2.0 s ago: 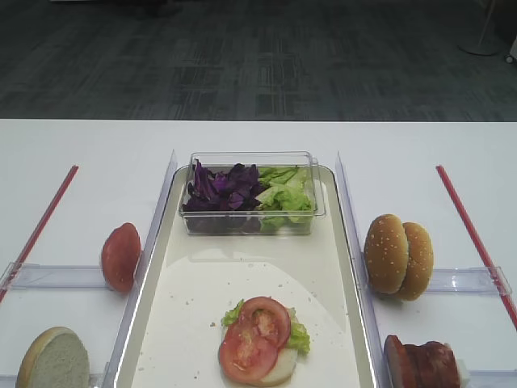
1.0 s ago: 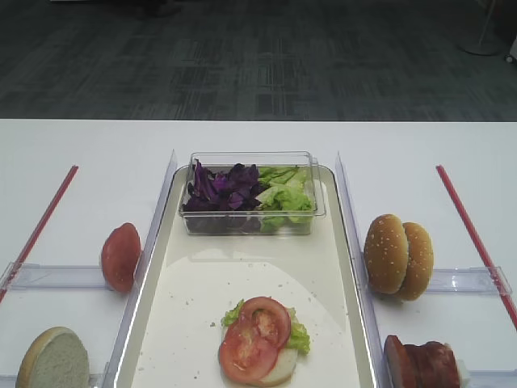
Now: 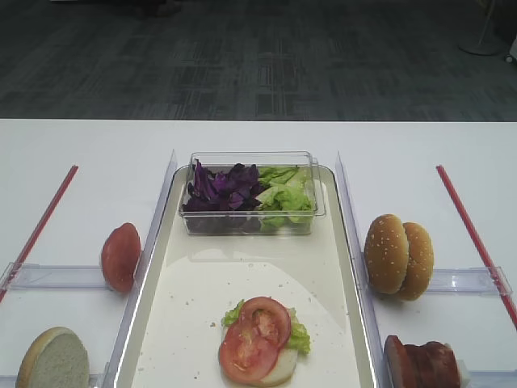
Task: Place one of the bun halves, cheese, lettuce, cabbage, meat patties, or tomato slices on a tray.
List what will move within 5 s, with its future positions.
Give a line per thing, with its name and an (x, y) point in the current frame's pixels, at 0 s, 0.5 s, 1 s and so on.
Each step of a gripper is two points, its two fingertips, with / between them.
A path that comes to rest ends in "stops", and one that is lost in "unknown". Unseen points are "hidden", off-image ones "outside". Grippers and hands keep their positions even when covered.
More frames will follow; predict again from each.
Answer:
robot's right gripper: outside outside (449, 333)/(504, 335) (381, 350)/(435, 349) (363, 363)/(415, 360) (358, 361)/(409, 359) (353, 362)/(402, 359) (354, 366)/(398, 363) (363, 368)/(403, 365) (374, 369)/(406, 366) (387, 368)/(401, 366)

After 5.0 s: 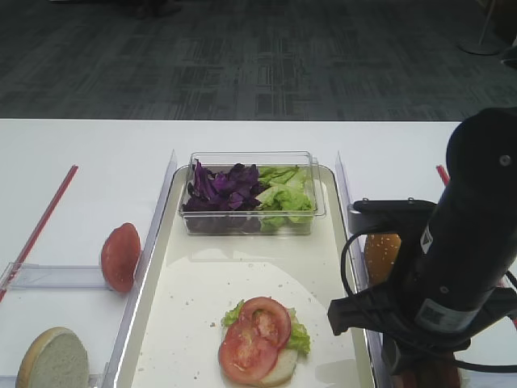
round pink meat slice: (399, 367) (398, 365) (390, 348) (351, 332) (311, 317) (285, 319) (263, 328) (250, 334) (250, 334) (254, 332) (257, 332)
robot's right gripper: (387, 368)/(401, 366) (386, 364)/(399, 362) (386, 341)/(399, 340) (360, 323)/(373, 323) (303, 302)/(314, 300) (271, 302)/(281, 300) (250, 319)/(259, 317) (245, 319)/(254, 318) (248, 322)/(256, 320) (246, 323)/(266, 317) (248, 314)/(273, 306)

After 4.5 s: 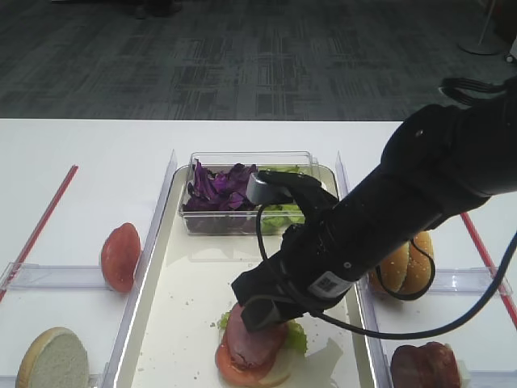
robot's right gripper: (245, 323)/(267, 317) (249, 314)/(273, 306) (248, 297)/(272, 288) (287, 234)/(312, 227) (377, 182)/(405, 180) (447, 169)/(480, 169) (474, 184)/(515, 184) outside outside outside outside

